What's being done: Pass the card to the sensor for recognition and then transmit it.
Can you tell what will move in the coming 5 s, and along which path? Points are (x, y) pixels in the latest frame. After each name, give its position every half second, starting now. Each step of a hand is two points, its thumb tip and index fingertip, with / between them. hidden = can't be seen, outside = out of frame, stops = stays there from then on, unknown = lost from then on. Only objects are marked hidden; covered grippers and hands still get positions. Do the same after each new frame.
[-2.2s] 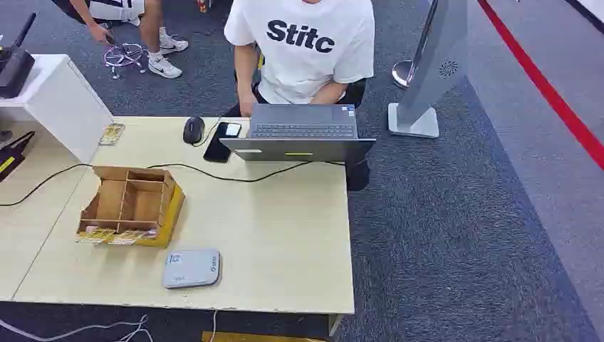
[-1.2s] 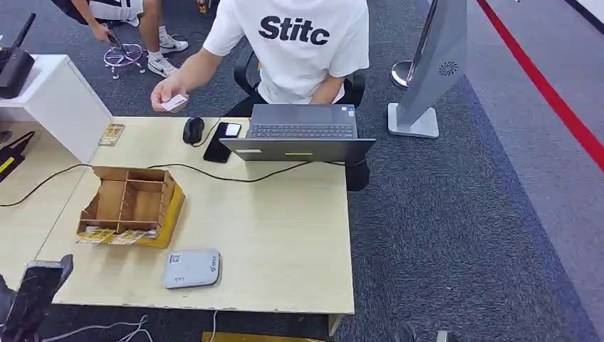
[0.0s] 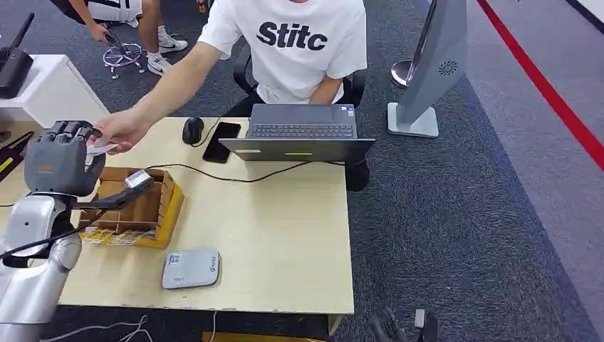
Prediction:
white card: (100, 148) (88, 148) (127, 204) (152, 243) (153, 251) hidden hidden hidden hidden hidden (146, 129)
left robot hand: (101, 154)/(97, 131) (92, 156)/(91, 141) (129, 212)/(127, 197) (152, 250)/(151, 237) (170, 256)/(170, 246) (183, 247)/(182, 235) (158, 221)/(157, 209) (133, 195)/(131, 184) (116, 186)/(112, 169) (111, 203)/(101, 170) (106, 220)/(90, 172)
right robot hand: (372, 320)/(388, 309) (369, 316)/(384, 305) (377, 322)/(392, 313) (382, 326)/(396, 318) (382, 327)/(396, 318) (381, 326)/(395, 317) (377, 324)/(392, 314) stops
seated person's hand, left in image: (95, 143)/(93, 138) (99, 103)/(100, 111) (195, 69)/(197, 77) (258, 61)/(259, 71) (265, 77)/(263, 90) (249, 85)/(243, 95) (212, 113)/(196, 114) (175, 140)/(149, 133) (153, 150)/(125, 141) (153, 137)/(135, 131) (154, 123)/(145, 122)

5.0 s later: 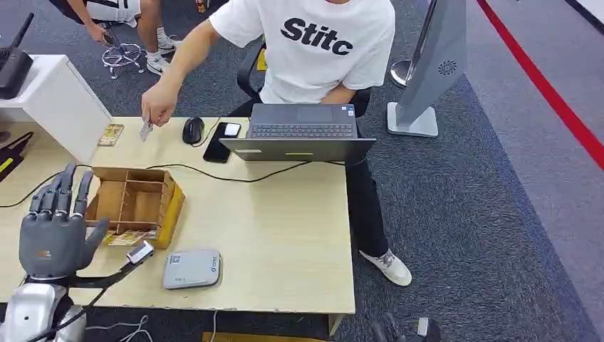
left robot hand: (106, 220)/(90, 172) (116, 252)/(104, 204) (122, 272)/(116, 223) (120, 272)/(120, 224) (121, 268)/(122, 220) (123, 257)/(126, 209) (125, 254)/(128, 207) (127, 249)/(130, 202) (129, 245)/(131, 200) (129, 242)/(132, 212) (129, 238)/(132, 225)
seated person's hand, left in image: (154, 123)/(145, 122) (204, 119)/(184, 128) (234, 122)/(207, 133) (210, 136)/(181, 139) (167, 151)/(138, 156) (157, 169)/(126, 181) stops

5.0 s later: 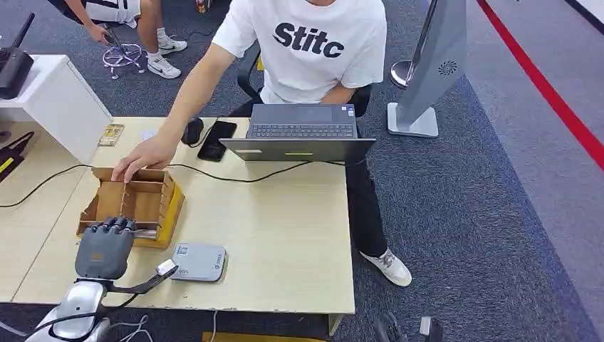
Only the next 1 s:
left robot hand: (129, 238)/(132, 225) (116, 200)/(117, 186) (103, 162)/(101, 147)
seated person's hand, left in image: (154, 169)/(126, 182) (146, 162)/(116, 177) (137, 156)/(106, 171)

